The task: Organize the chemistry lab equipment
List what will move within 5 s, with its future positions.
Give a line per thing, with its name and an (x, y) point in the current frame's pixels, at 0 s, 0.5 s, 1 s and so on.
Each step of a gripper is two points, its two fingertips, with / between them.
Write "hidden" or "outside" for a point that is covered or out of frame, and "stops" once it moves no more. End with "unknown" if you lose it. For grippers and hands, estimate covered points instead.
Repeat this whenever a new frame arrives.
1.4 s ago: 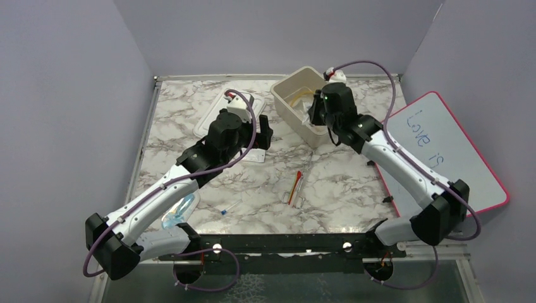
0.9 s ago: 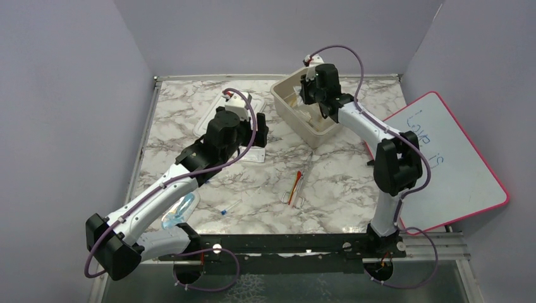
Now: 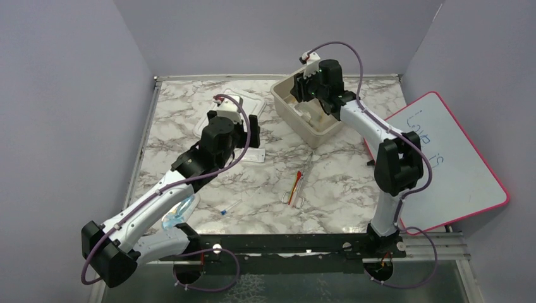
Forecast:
flat white-labelled packet: (253, 155) (253, 155) (253, 155) (252, 155) (256, 157) (264, 137) (292, 100) (301, 105) (307, 109) stops
robot's left gripper: (232, 124)/(258, 127) (212, 122)/(240, 119) (214, 122)/(237, 120) (215, 123)/(239, 121) (215, 123)/(239, 121) (216, 123)/(240, 121) (216, 123)/(240, 121) (218, 124)/(242, 122) (218, 124)/(242, 122) (233, 126)/(259, 129) (275, 156)/(289, 159)
robot's right gripper: (291, 92)/(298, 88) (256, 114)/(266, 108) (259, 147)/(271, 145) (258, 150)/(265, 149) (263, 152)/(263, 152) (266, 128)/(266, 128) (301, 90)/(301, 90) (326, 89)/(326, 89) (311, 107)/(314, 108) (320, 102)/(329, 104) (330, 140)/(338, 143)

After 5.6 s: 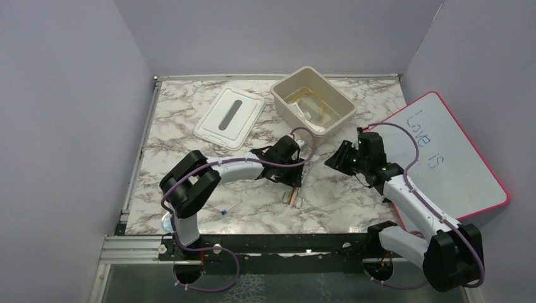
red and yellow spatula spoon: (295, 187) (294, 187) (288, 186) (278, 183) (274, 179) (279, 163) (294, 136) (297, 136) (295, 128) (297, 93) (299, 101)
clear plastic pipette: (301, 184) (299, 184) (295, 183) (287, 180) stops
metal crucible tongs: (300, 182) (299, 180) (295, 178) (288, 176) stops
robot's left gripper: (292, 182)/(300, 185) (294, 181)/(296, 182) (289, 180)/(290, 181) (279, 177)/(281, 178) (276, 176)/(278, 176) (284, 157)/(284, 157) (297, 129)/(297, 129) (300, 129)/(300, 129) (280, 124)/(295, 123) (247, 119)/(267, 121) (241, 131)/(263, 134)
robot's right gripper: (327, 162)/(333, 165) (325, 165)/(331, 168) (324, 165)/(330, 168) (323, 166)/(329, 168) (323, 166)/(329, 168) (311, 164)/(317, 165) (299, 153)/(303, 151) (290, 146)/(291, 145) (291, 138)/(291, 138) (294, 102)/(295, 102) (298, 97)/(299, 97)

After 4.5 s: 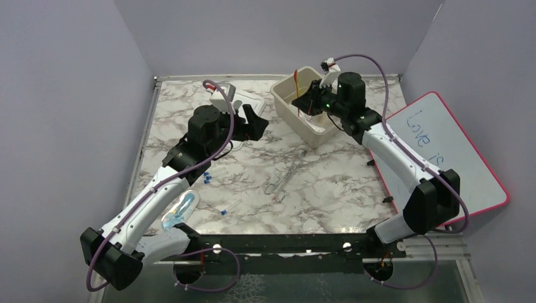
red and yellow spatula spoon: (297, 93) (299, 101) (300, 108) (302, 112) stops
robot's left gripper: (246, 119)/(267, 121) (241, 131)/(263, 134) (247, 136)/(267, 140) (250, 140)/(271, 145) (261, 151)/(276, 154) (248, 133)/(267, 137) stops
robot's right gripper: (294, 102)/(295, 102) (298, 98)/(299, 97) (301, 116)/(305, 114) (309, 107)/(315, 105) (307, 141)/(313, 141) (289, 170)/(296, 171) (291, 172)/(293, 172) (291, 171)/(295, 171) (294, 173)/(296, 173) stops

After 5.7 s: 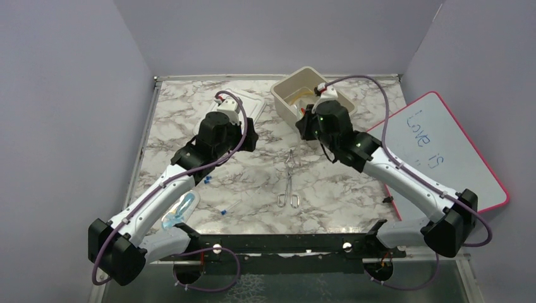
clear plastic pipette: (302, 127) (321, 85) (311, 96) (306, 114) (310, 121) (310, 121) (310, 121) (310, 121) (310, 121) hidden hidden
metal crucible tongs: (289, 180) (289, 180) (289, 180) (289, 180) (289, 180) (289, 180) (289, 180) (288, 179) (289, 174) (289, 161) (290, 148)
robot's right gripper: (299, 122)/(299, 122) (326, 78)/(326, 78) (302, 91)/(302, 91) (296, 106)/(298, 105) (300, 100)/(306, 98) (284, 139)/(295, 137) (290, 171)/(304, 170) (285, 172)/(297, 171) (286, 171)/(292, 170) (286, 168)/(290, 167) (286, 140)/(290, 139)

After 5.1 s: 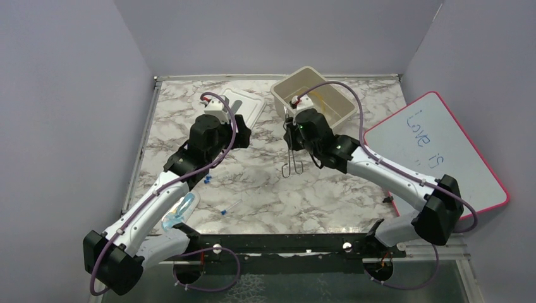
metal crucible tongs: (290, 146) (317, 92) (318, 86) (308, 105) (306, 112) (307, 114) (307, 115) hidden (307, 115) stops
robot's left gripper: (229, 129)/(250, 130) (229, 129)/(250, 129) (228, 129)/(250, 129) (228, 129)/(250, 129) (228, 129)/(250, 130) (226, 136)/(248, 136) (221, 164)/(244, 161) (207, 159)/(230, 151) (181, 116)/(209, 105) (187, 109)/(215, 101) (185, 104)/(213, 96)
robot's right gripper: (287, 135)/(291, 134) (315, 79)/(319, 78) (310, 79)/(313, 77) (299, 105)/(302, 103) (297, 116)/(299, 114) (296, 118)/(300, 115) (296, 105)/(304, 101) (270, 145)/(277, 138) (245, 199)/(249, 188) (232, 211)/(233, 202) (234, 207)/(234, 206)

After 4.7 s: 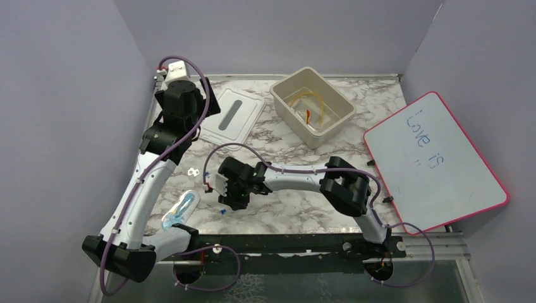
blue-capped test tube: (230, 208) (229, 205) (244, 191) (251, 170) (254, 164) (255, 161) (255, 160) hidden hidden hidden hidden
robot's left gripper: (183, 105)/(211, 98) (190, 110)/(217, 103) (209, 129)/(233, 124) (238, 156)/(254, 151) (245, 160)/(254, 156) (248, 156)/(254, 153) (250, 154)/(252, 154) (215, 134)/(217, 133) (200, 131)/(201, 130) (198, 139)/(200, 138) (202, 141)/(203, 140)
robot's right gripper: (234, 210)/(234, 204) (235, 205)/(235, 203) (248, 191)/(249, 189) (253, 169)/(255, 167) (254, 162)/(255, 161) (255, 163)/(256, 162) (252, 167)/(260, 159) (256, 173)/(269, 162) (265, 177)/(278, 167) (269, 179)/(283, 169) (270, 180)/(283, 170)

